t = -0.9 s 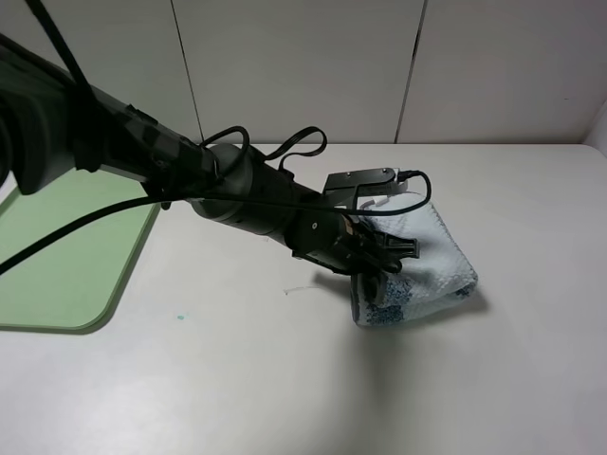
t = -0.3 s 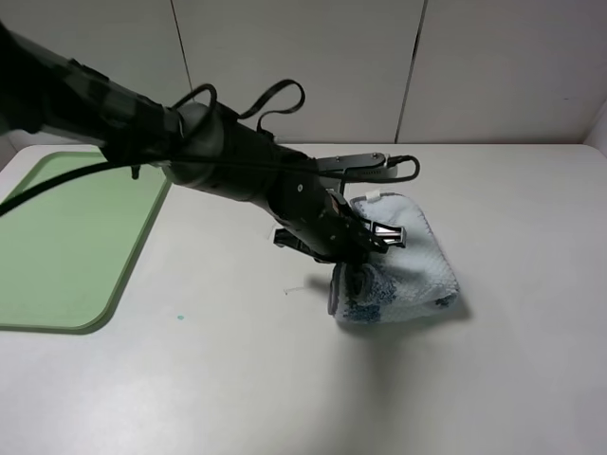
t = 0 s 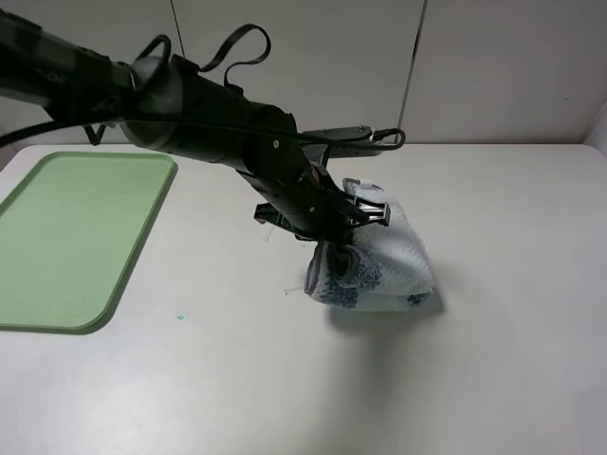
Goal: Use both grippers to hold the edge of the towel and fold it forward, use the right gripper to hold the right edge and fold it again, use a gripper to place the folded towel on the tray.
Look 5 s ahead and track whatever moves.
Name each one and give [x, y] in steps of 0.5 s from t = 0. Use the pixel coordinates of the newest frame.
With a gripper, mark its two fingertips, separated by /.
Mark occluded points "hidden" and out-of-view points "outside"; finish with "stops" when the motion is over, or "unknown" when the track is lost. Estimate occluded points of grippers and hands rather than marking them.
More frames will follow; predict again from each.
folded blue and white towel: [370, 254] [312, 237] [256, 221] [195, 197] [143, 176] [109, 175] [98, 181] [93, 188] [87, 192] stops
black robot gripper: [347, 248]/[340, 257] [301, 222]/[292, 229] [245, 203]/[236, 210] [183, 179]/[174, 187] [130, 162]/[121, 171] [94, 165]/[85, 174] [90, 173]/[79, 184] [96, 171]/[58, 193] [83, 163]/[24, 190] [51, 171]/[0, 196] outside

